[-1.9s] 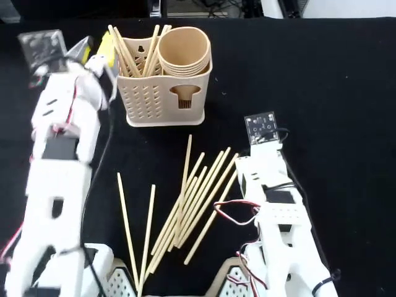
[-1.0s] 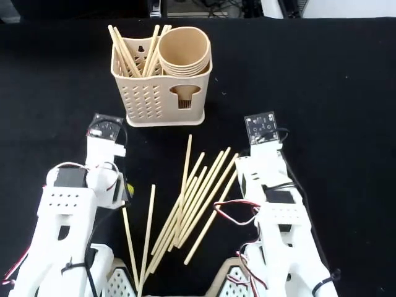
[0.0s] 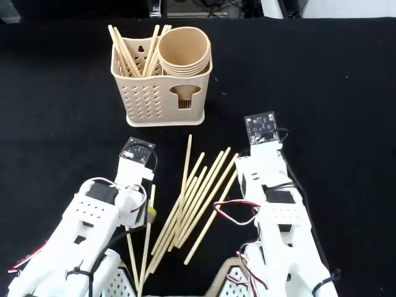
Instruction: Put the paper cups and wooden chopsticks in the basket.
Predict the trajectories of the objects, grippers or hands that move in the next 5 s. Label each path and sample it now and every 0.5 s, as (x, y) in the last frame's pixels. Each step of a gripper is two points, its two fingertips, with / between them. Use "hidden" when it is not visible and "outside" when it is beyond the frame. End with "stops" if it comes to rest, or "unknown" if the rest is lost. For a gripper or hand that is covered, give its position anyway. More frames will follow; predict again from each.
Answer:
wooden chopstick: (128, 231) (131, 231) (133, 232) (135, 226) (139, 215) (149, 218) (146, 229) (154, 222) (161, 215) (163, 189) (163, 189)
wooden chopstick: (147, 242) (150, 241) (152, 241) (152, 241) (148, 241) (148, 241) (149, 240) (153, 236) (158, 231) (163, 218) (163, 218)
left gripper: (128, 212)/(153, 216) (129, 212)/(154, 215) (130, 211)/(154, 213) (132, 207)/(155, 209) (138, 200)/(159, 202) (151, 204)/(169, 207) (147, 206)/(159, 208) (156, 204)/(167, 207) (165, 201)/(174, 205) (170, 186)/(184, 192) (160, 181)/(176, 187)

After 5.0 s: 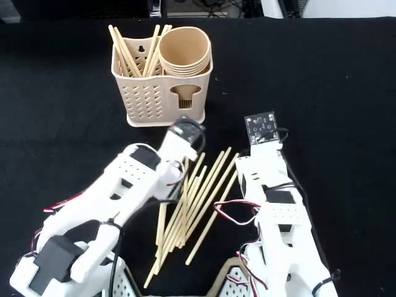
wooden chopstick: (163, 189) (163, 189) (163, 189) (163, 189) (163, 189) (162, 189) (157, 187) (152, 187) stops
wooden chopstick: (163, 218) (168, 212) (173, 213) (172, 212) (168, 213) (164, 212) (155, 210) stops
left gripper: (160, 181)/(176, 187) (155, 179)/(171, 184) (160, 179)/(178, 183) (162, 175)/(180, 179) (158, 178)/(176, 182) (159, 185)/(177, 189) (154, 187)/(166, 190) (154, 187)/(176, 193) (147, 184)/(169, 188) (143, 183)/(166, 187) (146, 187)/(168, 191)

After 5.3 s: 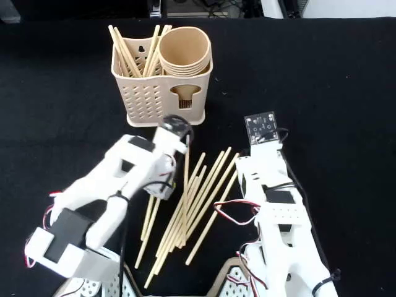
wooden chopstick: (154, 186) (158, 191) (157, 189) (158, 187) (160, 184) (157, 186) (153, 189) (152, 191) (155, 193) (158, 185) (151, 155)
wooden chopstick: (155, 212) (153, 212) (148, 209) (149, 210) (150, 210) (148, 210) (147, 209) (147, 208) (149, 204) (151, 196) (148, 162)
left gripper: (150, 188)/(170, 192) (155, 189)/(172, 194) (153, 188)/(162, 192) (154, 186)/(163, 190) (155, 184)/(164, 188) (151, 185)/(163, 190) (146, 188)/(162, 193) (146, 192)/(161, 197) (149, 195)/(156, 199) (152, 186)/(159, 189) (141, 161)/(149, 164)

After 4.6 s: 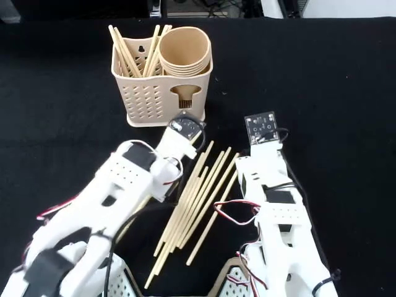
wooden chopstick: (158, 183) (149, 148) (119, 54) (53, 34) (110, 33) (117, 48) (126, 66) stops
wooden chopstick: (152, 194) (147, 154) (119, 58) (49, 30) (108, 30) (115, 45) (130, 64) stops
left gripper: (153, 184)/(160, 187) (139, 156)/(146, 158) (113, 80)/(121, 84) (54, 38)/(67, 33) (98, 19)/(106, 16) (111, 46)/(123, 43) (97, 51)/(110, 48) (79, 137)/(91, 137) (84, 165)/(95, 166) stops
right gripper: (255, 189)/(262, 187) (255, 189)/(262, 187) (255, 189)/(262, 187) (255, 189)/(262, 187) (255, 189)/(262, 187) (255, 189)/(262, 187) (255, 189)/(262, 187) (256, 177)/(263, 176) (237, 174)/(246, 172) (222, 177)/(234, 176) (218, 176)/(235, 174)

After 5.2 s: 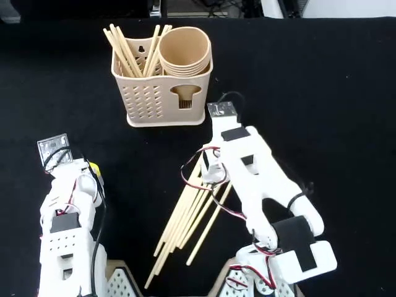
wooden chopstick: (188, 191) (188, 191) (181, 188) stops
wooden chopstick: (209, 200) (208, 199) (204, 199) (208, 199) (214, 200) (215, 200) (216, 199) (224, 191) (241, 169) (241, 166) (239, 171)
wooden chopstick: (213, 215) (213, 215) (206, 215) (211, 217) (218, 220) (217, 222) (218, 222) (222, 218) (234, 209) (235, 210) (234, 212)
right gripper: (217, 175)/(235, 173) (219, 171)/(239, 170) (203, 175)/(217, 171) (205, 176)/(218, 172) (207, 177)/(217, 175) (207, 182)/(216, 179) (208, 185)/(217, 182) (215, 179)/(224, 177) (236, 165)/(244, 163) (237, 166)/(247, 164) (232, 179)/(246, 175)

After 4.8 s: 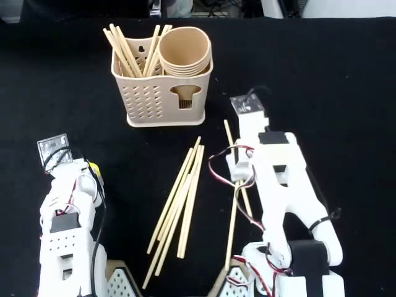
wooden chopstick: (239, 171) (239, 171) (239, 171) (239, 171) (239, 171) (239, 171) (239, 171) (237, 172) (234, 174) (231, 175) (228, 176)
wooden chopstick: (234, 212) (234, 212) (234, 212) (234, 212) (236, 195) (236, 189) (233, 192) (232, 194) stops
right gripper: (235, 174)/(247, 171) (229, 186)/(246, 181) (228, 194)/(246, 189) (230, 194)/(243, 189) (231, 184)/(240, 181) (230, 177)/(243, 172) (228, 175)/(246, 169) (227, 176)/(244, 170) (226, 178)/(240, 173) (225, 179)/(236, 176) (224, 183)/(234, 179)

